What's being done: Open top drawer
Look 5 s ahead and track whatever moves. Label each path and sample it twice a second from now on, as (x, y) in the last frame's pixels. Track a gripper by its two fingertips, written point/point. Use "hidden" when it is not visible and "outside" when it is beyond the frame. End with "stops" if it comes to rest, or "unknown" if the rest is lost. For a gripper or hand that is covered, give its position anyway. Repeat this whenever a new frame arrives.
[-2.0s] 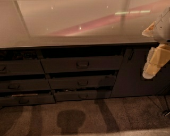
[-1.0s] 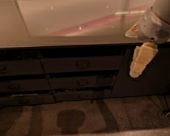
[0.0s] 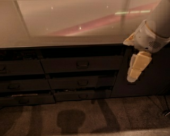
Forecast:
robot gripper with yellow fingers: (124, 43)/(130, 81) (124, 50)/(130, 83) (125, 52)/(131, 83) (124, 52)/(131, 89) (124, 52)/(131, 91) (111, 52)/(119, 89) (97, 53)/(108, 88) (97, 54)/(108, 90) (97, 56)/(111, 96) (96, 56)/(109, 95) (97, 55)/(109, 92)

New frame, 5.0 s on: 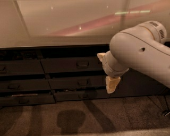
robot gripper with yellow fingers: (97, 55)/(109, 92) (105, 49)/(114, 82) (108, 48)/(116, 79) (108, 50)/(116, 80) (110, 52)/(118, 82) (112, 54)/(119, 83) (111, 53)/(118, 82) (112, 53)/(118, 81) (114, 50)/(119, 76) (116, 47)/(119, 71) (114, 48)/(118, 71)

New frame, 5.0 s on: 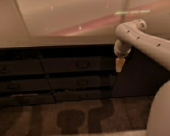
robot gripper with yellow fingers: (114, 48)/(118, 71) (111, 49)/(116, 73) (109, 51)/(115, 74) (106, 52)/(114, 75) (105, 53)/(114, 75) (98, 54)/(109, 75) (96, 54)/(107, 75) (97, 55)/(108, 76) (99, 55)/(109, 76) (99, 55)/(109, 76) (100, 56)/(110, 77)

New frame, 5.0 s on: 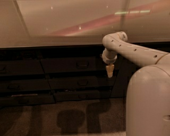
robot gripper with yellow fingers: (100, 56)/(110, 77) (100, 56)/(109, 75) (100, 56)/(106, 71) (100, 57)/(104, 67) (101, 57)/(104, 65) (101, 57)/(104, 65) (101, 57)/(104, 65) (101, 58)/(104, 65) (101, 59)/(104, 65) stops

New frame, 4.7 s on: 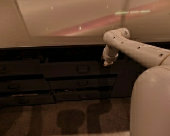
dark gray drawer: (82, 65) (82, 65) (82, 66) (82, 66) (82, 67) (82, 68) (82, 69) (82, 69) (83, 70) stops
robot gripper with yellow fingers: (101, 59)/(104, 66) (102, 60)/(104, 66) (102, 60)/(104, 67) (102, 61)/(105, 68) (102, 62)/(105, 69) (102, 64)/(105, 71) (102, 65)/(105, 72) (103, 66)/(106, 73) (103, 67)/(106, 74) (104, 68)/(106, 74) (105, 67)/(107, 72)

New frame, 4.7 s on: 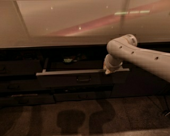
robot gripper with yellow fingers: (104, 69)/(106, 74) (105, 67)/(107, 71) (107, 65)/(109, 68) (109, 63)/(111, 66) (110, 63)/(112, 66) (113, 64)/(115, 66) (114, 64)/(115, 66) (113, 64)/(114, 66) (115, 67)/(117, 69) (115, 67)/(116, 70) (114, 70)/(116, 72)

